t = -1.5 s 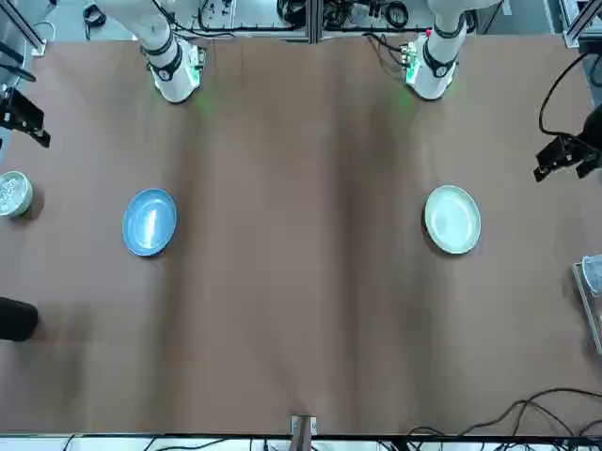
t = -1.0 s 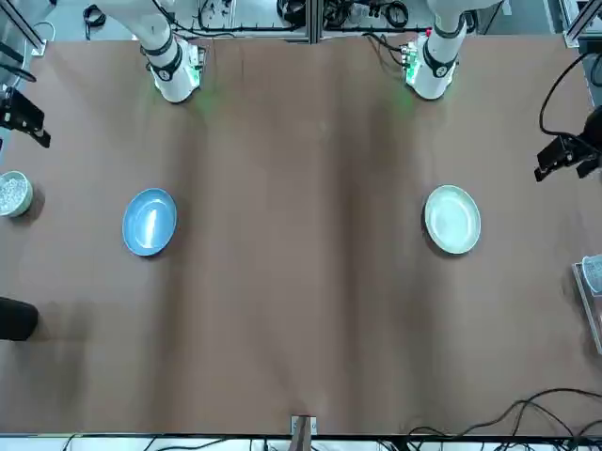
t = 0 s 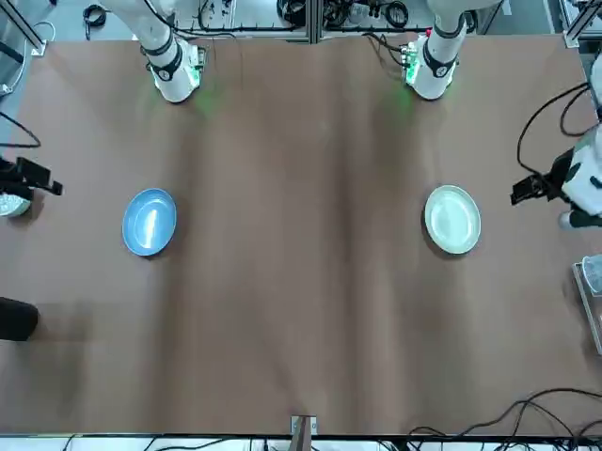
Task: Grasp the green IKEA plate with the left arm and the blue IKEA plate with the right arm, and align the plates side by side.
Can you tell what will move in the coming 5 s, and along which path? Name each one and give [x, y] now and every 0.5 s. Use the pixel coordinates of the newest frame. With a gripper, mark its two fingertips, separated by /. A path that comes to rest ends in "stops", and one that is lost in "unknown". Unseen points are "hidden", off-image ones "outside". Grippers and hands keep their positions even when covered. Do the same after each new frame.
blue plate: [150, 222] [150, 222] [150, 222] [150, 222] [150, 222] [152, 222] [166, 222] [185, 220] [195, 219] [203, 219] [215, 217]
pale green plate: [452, 219] [452, 219] [452, 219] [452, 219] [452, 219] [452, 219] [451, 220] [449, 221] [440, 225] [429, 229] [423, 232]
left gripper: [62, 186]/[60, 195] [82, 199]/[81, 206] [103, 211]/[101, 218] [117, 217]/[116, 223] [128, 218]/[127, 223] [139, 220]/[138, 225] [154, 222]/[153, 227] [173, 224]/[172, 229] [181, 225]/[180, 230] [186, 226]/[185, 230] [198, 228]/[197, 232]
right gripper: [511, 196]/[513, 205] [502, 200]/[504, 208] [494, 203]/[496, 210] [483, 205]/[486, 211] [472, 205]/[474, 211] [462, 207]/[464, 212] [454, 209]/[456, 215] [448, 211]/[450, 217] [438, 218]/[441, 223] [428, 224]/[431, 230] [422, 225]/[424, 232]

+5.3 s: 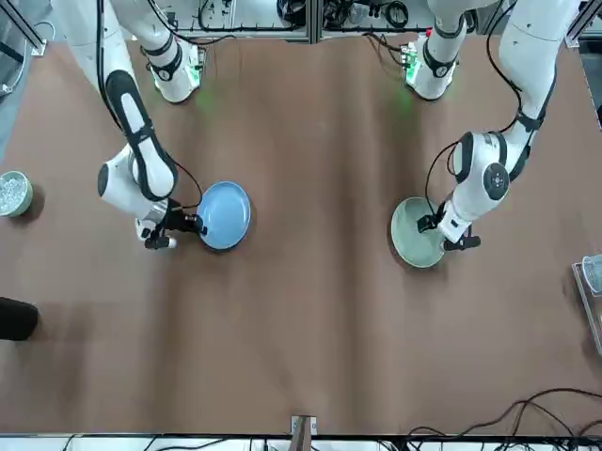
blue plate: [224, 215] [244, 213] [260, 214] [273, 218] [284, 221] [297, 228] [307, 235] [315, 237] [323, 237] [327, 237] [328, 238]
pale green plate: [419, 232] [412, 234] [407, 235] [404, 235] [402, 237] [395, 240] [390, 241] [388, 243] stops
left gripper: [207, 229]/[206, 234] [226, 228]/[225, 233] [242, 229]/[240, 233] [255, 232]/[252, 236] [264, 233]/[262, 237] [277, 240]/[274, 244] [286, 246]/[283, 249] [294, 245]/[291, 249] [302, 244]/[299, 248] [305, 245]/[302, 249] [309, 246]/[306, 250]
right gripper: [418, 225]/[420, 232] [412, 232]/[414, 237] [407, 231]/[410, 236] [404, 225]/[406, 230] [400, 228]/[402, 234] [393, 235]/[395, 240] [388, 239]/[391, 244] [386, 239]/[389, 245] stops

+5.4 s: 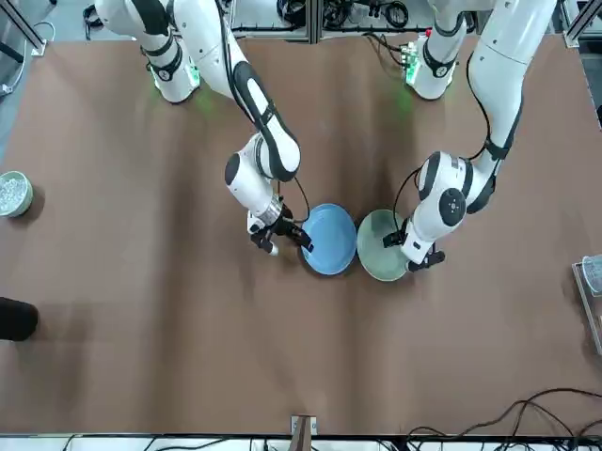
left gripper: [313, 247]/[309, 252] [310, 249]/[307, 253] [303, 248]/[299, 252] [294, 247]/[291, 253] [268, 253]/[265, 260] [204, 242]/[203, 250] [125, 204]/[124, 212] [64, 154]/[63, 163] [35, 125]/[33, 135] [31, 136]/[27, 145] [36, 142]/[33, 152]
right gripper: [383, 241]/[386, 247] [385, 238]/[388, 244] [398, 231]/[400, 238] [430, 219]/[432, 228] [475, 197]/[478, 208] [508, 184]/[512, 194] [509, 181]/[512, 190] [504, 171]/[508, 181] [506, 173]/[509, 183] stops

